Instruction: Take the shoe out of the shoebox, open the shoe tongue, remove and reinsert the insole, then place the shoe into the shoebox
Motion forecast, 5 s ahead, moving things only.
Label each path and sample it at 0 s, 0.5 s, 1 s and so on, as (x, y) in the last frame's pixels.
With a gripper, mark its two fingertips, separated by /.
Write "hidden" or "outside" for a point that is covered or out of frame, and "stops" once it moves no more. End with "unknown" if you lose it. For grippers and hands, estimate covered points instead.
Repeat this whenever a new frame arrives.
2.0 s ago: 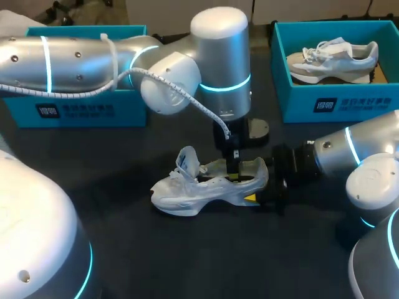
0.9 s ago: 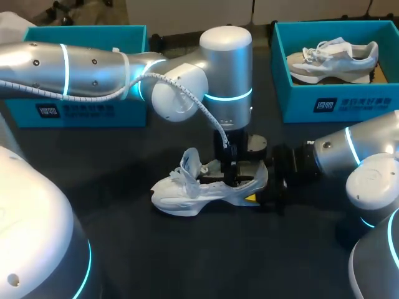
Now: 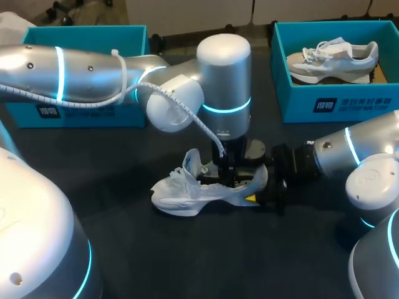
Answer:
blue and black insole: (213, 184) (213, 184) (214, 182) (216, 179) (217, 176) (222, 174) (227, 173) stops
robot's left gripper: (230, 186)/(228, 195) (227, 191)/(227, 192) (225, 189)/(225, 190) (222, 180)/(222, 181) (222, 174)/(221, 174) (226, 167)/(226, 168) (236, 165)/(236, 166) (237, 156)/(235, 173) (235, 157)/(235, 176) (236, 156)/(238, 175) (241, 159)/(243, 174)

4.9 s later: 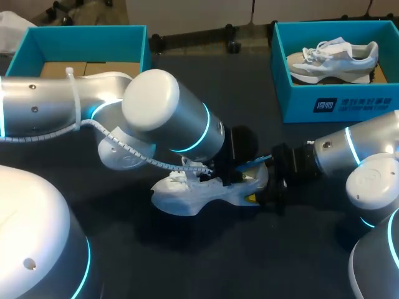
blue and black insole: (227, 173) (231, 169) (241, 161) (248, 150) (254, 136) (259, 123) (262, 104) (264, 88) (261, 82) (259, 76) (257, 77)
robot's left gripper: (240, 158)/(242, 175) (243, 166)/(243, 169) (252, 156)/(252, 158) (276, 133)/(276, 135) (285, 112)/(285, 114) (277, 110)/(277, 112) (284, 88)/(284, 90) (279, 57)/(280, 58) (277, 46)/(277, 46) (272, 40)/(272, 39) (271, 41)/(271, 40)

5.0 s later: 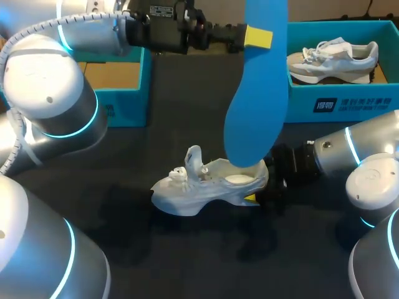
blue and black insole: (257, 77) (260, 87) (262, 97) (259, 104) (254, 108) stops
robot's left gripper: (271, 41)/(271, 40) (273, 38)/(274, 38) (278, 52)/(279, 50) (270, 63)/(270, 62) (259, 67)/(259, 66) stops
robot's right gripper: (246, 199)/(245, 175) (246, 199)/(245, 175) (246, 199)/(245, 175) (246, 199)/(245, 175) (246, 199)/(245, 175) (245, 202)/(245, 176) (246, 200)/(247, 173) (250, 196)/(252, 168) (253, 194)/(254, 166) (253, 187)/(252, 158) (255, 188)/(254, 159)

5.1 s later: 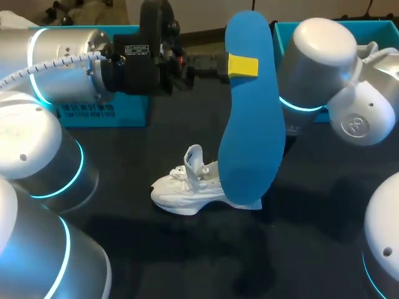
white sneaker: (209, 187) (209, 187) (209, 187) (209, 187) (209, 187) (209, 187) (209, 187) (208, 183) (210, 177) stops
robot's right gripper: (255, 187)/(254, 158) (255, 187)/(254, 158) (254, 187)/(253, 158) (247, 179)/(246, 150) (236, 175)/(233, 149) (226, 179)/(224, 157) (225, 175)/(224, 171) (226, 176)/(226, 176) (227, 175)/(227, 174) (226, 176)/(226, 176) (226, 180)/(227, 179)

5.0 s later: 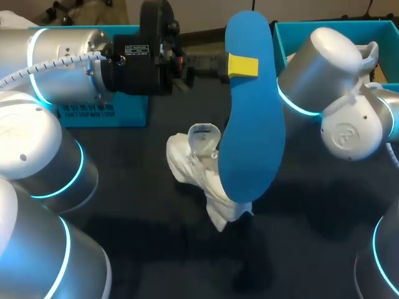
white sneaker: (210, 178) (218, 176) (220, 176) (223, 175) (221, 181) (220, 183) stops
robot's right gripper: (226, 180)/(227, 179) (231, 183)/(233, 183) (234, 182)/(236, 182) (235, 184)/(237, 184) (232, 190)/(233, 190) (224, 193)/(235, 194) (210, 184)/(239, 190) (217, 181)/(246, 188) (220, 163)/(244, 177) (237, 128)/(253, 148) (260, 92)/(263, 117)

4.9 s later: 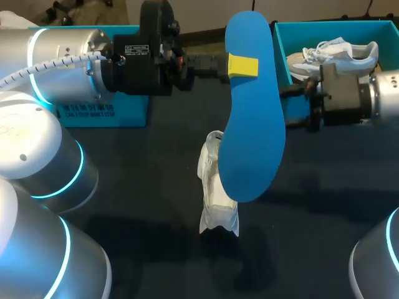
blue and black insole: (252, 108) (252, 108) (252, 106) (237, 96) (213, 91) (204, 93) (205, 97) (206, 102) (214, 106) (223, 110) (231, 115)
robot's left gripper: (258, 68)/(258, 67) (258, 68)/(258, 67) (258, 68)/(258, 67) (245, 73)/(245, 73) (211, 82)/(210, 84) (211, 86)/(211, 89) (210, 87)/(210, 89) (207, 102)/(207, 105) (206, 115)/(206, 116) (219, 119)/(218, 120) (236, 128)/(236, 129)
robot's right gripper: (257, 99)/(262, 122) (264, 93)/(264, 118) (267, 92)/(269, 119) (267, 92)/(269, 119) (267, 92)/(269, 119) (267, 92)/(269, 119) (267, 93)/(269, 119) (267, 93)/(269, 119) (266, 92)/(267, 119) (253, 90)/(254, 117) (243, 89)/(245, 111)

